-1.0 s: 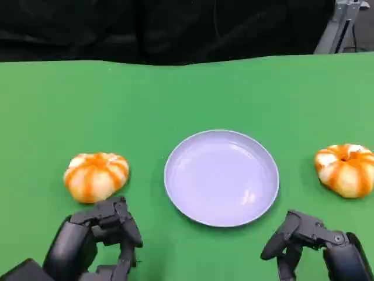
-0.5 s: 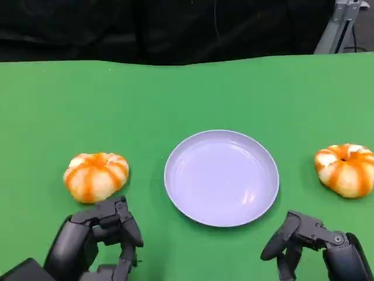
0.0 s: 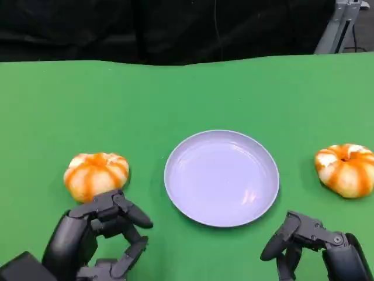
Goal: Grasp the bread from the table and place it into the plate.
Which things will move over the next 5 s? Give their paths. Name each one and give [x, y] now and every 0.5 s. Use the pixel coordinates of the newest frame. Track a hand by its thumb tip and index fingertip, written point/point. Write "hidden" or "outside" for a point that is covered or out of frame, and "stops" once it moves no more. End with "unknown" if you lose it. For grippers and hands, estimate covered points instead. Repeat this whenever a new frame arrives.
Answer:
orange striped bread roll: [96, 177] [96, 177] [96, 177] [96, 177] [96, 177] [96, 179] [102, 170] [141, 146] [196, 155] [223, 170] [223, 187]
left robot hand: [127, 229]/[152, 226] [147, 245]/[157, 198] [133, 222]/[142, 162] [119, 199]/[126, 125] [114, 193]/[119, 142] [111, 191]/[116, 158] [119, 181]/[125, 158] [156, 156]/[167, 136] [210, 167]/[223, 148] [219, 194]/[252, 157] [224, 194]/[252, 137]
right robot hand: [280, 253]/[262, 258] [278, 251]/[259, 255] [276, 250]/[258, 254] [274, 249]/[256, 253] [273, 250]/[256, 255] [273, 251]/[255, 256] [273, 251]/[255, 255] [273, 251]/[255, 255] [272, 251]/[254, 255] [272, 251]/[252, 255] [274, 249]/[255, 253]

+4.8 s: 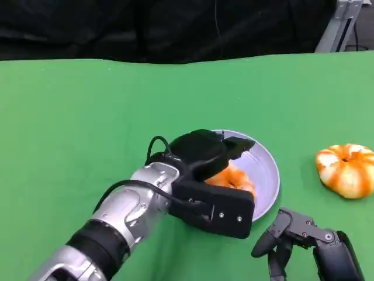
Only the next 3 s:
left robot hand: [222, 196]/[255, 143] [228, 191]/[249, 129] [217, 181]/[232, 131] [167, 190]/[182, 167] [136, 207]/[152, 197] [130, 219]/[146, 215] [127, 227]/[143, 226]
right robot hand: [272, 251]/[252, 255] [277, 246]/[258, 249] [278, 242]/[259, 245] [278, 240]/[260, 243] [283, 241]/[266, 242] [289, 243]/[273, 244] [293, 245]/[278, 245]

